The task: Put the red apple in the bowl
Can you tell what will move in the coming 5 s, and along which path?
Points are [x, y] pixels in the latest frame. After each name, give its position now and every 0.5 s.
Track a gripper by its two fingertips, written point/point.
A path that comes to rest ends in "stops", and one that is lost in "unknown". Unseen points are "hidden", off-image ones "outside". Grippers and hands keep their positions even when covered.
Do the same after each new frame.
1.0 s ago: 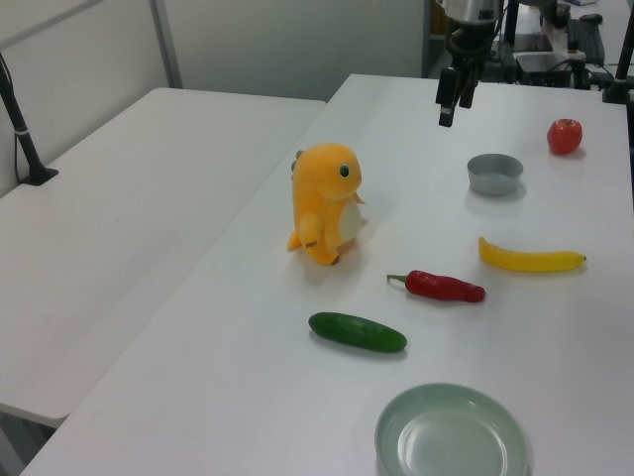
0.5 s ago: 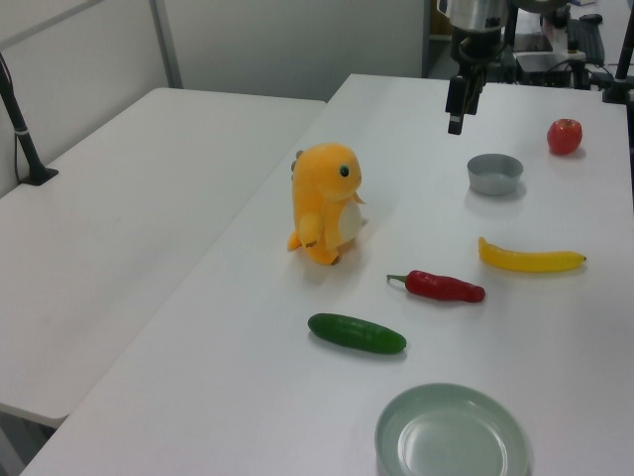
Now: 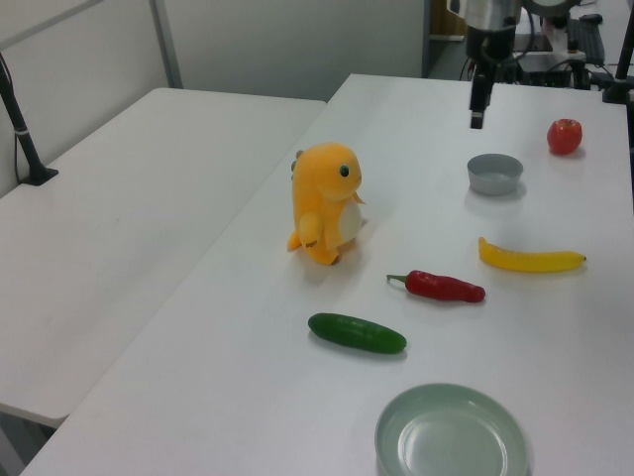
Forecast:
red apple: [565, 137] [565, 137] [565, 137] [565, 137] [565, 137] [564, 137] [561, 136] [557, 132] [537, 121] [514, 127] [499, 147]
gripper: [481, 106]/[473, 127] [520, 94]/[523, 118] [558, 71]/[575, 90] [572, 74]/[598, 91] [567, 96]/[593, 113] [558, 111]/[585, 127] [552, 125]/[576, 139] [551, 125]/[572, 138] [534, 107]/[548, 123] [510, 116]/[516, 134] [504, 132]/[505, 152]

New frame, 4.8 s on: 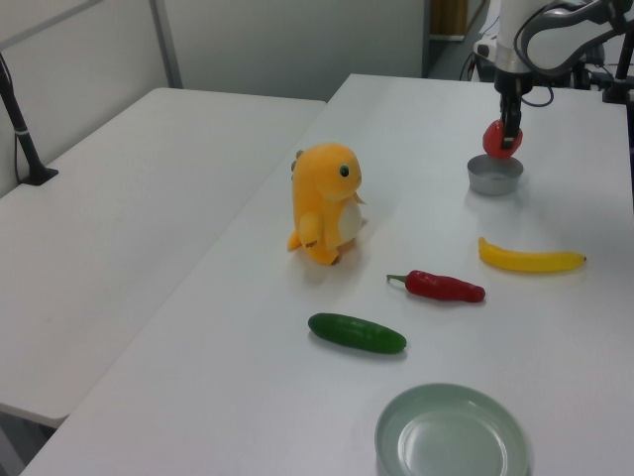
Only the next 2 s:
red apple: [502, 140] [495, 157] [491, 167] stops
gripper: [504, 128]/[506, 146] [504, 132]/[506, 155] [507, 131]/[508, 153] [499, 92]/[487, 111] [479, 77]/[463, 93]

